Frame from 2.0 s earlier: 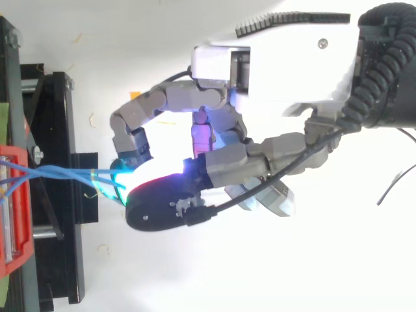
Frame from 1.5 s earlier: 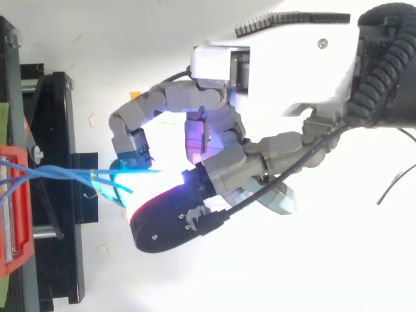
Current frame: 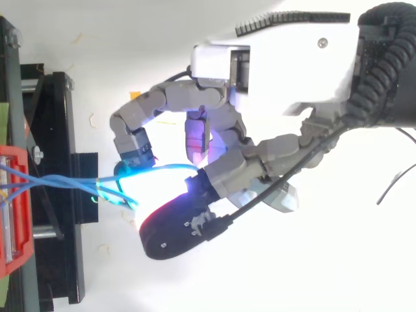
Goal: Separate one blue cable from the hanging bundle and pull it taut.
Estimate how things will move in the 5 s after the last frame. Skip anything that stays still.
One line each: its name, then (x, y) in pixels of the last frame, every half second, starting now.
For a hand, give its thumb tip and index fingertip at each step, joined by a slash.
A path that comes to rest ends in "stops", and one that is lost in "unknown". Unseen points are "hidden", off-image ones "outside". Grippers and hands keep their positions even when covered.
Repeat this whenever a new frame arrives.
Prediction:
blue cable: (109, 179) (108, 174) (106, 169) (110, 170) (112, 173) (111, 175) (108, 182) (104, 191) (92, 238) (96, 212) (100, 186)
bundle of blue cables: (82, 188) (80, 185) (78, 183) (81, 184) (82, 185) (82, 186) (80, 188) (78, 191) (68, 225) (75, 208) (81, 190)
robot hand: (140, 237)/(136, 209) (137, 231)/(134, 205) (133, 224)/(131, 200) (151, 244)/(133, 206) (147, 254)/(138, 211) (139, 247)/(136, 213) (135, 254)/(132, 222) (135, 260)/(123, 218) (130, 288)/(112, 244) (137, 250)/(121, 210) (145, 212)/(130, 177)

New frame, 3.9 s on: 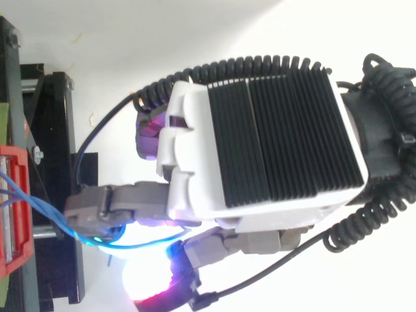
blue cable: (91, 241) (95, 215) (100, 189) (101, 181) (101, 185) (101, 189) (100, 188) (99, 187) (101, 188) (100, 186) (100, 183)
bundle of blue cables: (68, 227) (74, 210) (81, 193) (83, 187) (84, 189) (84, 191) (86, 190) (85, 190) stops
robot hand: (129, 292)/(110, 248) (136, 255)/(119, 215) (144, 217)/(128, 181) (154, 217)/(139, 184) (166, 243)/(152, 211) (177, 268)/(164, 238) (173, 265)/(162, 236) (159, 254)/(158, 234) (168, 265)/(158, 234) (166, 256)/(156, 224) (158, 234)/(150, 206)

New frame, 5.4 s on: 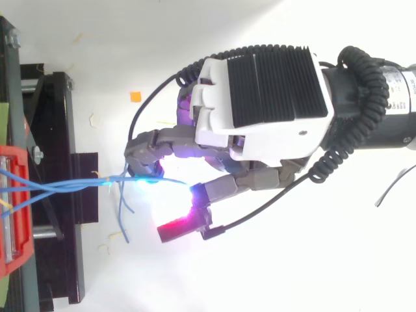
blue cable: (100, 181) (101, 177) (104, 174) (109, 173) (112, 171) (111, 173) (109, 181) (109, 194) (110, 202) (114, 201) (117, 201)
bundle of blue cables: (83, 185) (82, 183) (83, 181) (83, 181) (84, 181) (84, 181) (87, 185) (90, 194) (91, 200) (88, 202) (85, 204)
robot hand: (155, 223)/(146, 191) (163, 205)/(152, 171) (186, 188)/(170, 151) (189, 192)/(172, 150) (190, 195)/(172, 148) (193, 196)/(170, 146) (197, 218)/(169, 171) (206, 244)/(176, 200) (216, 263)/(186, 223) (223, 270)/(197, 236) (231, 277)/(208, 250)

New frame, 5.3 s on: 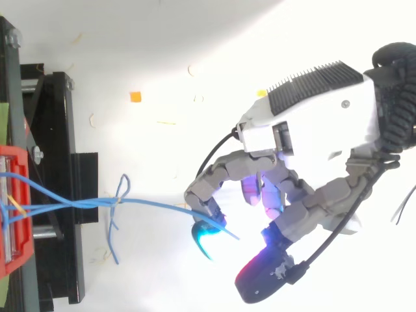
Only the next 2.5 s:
bundle of blue cables: (83, 205) (88, 202) stops
robot hand: (235, 281)/(214, 258) (226, 289)/(210, 275) (224, 297)/(207, 287) stops

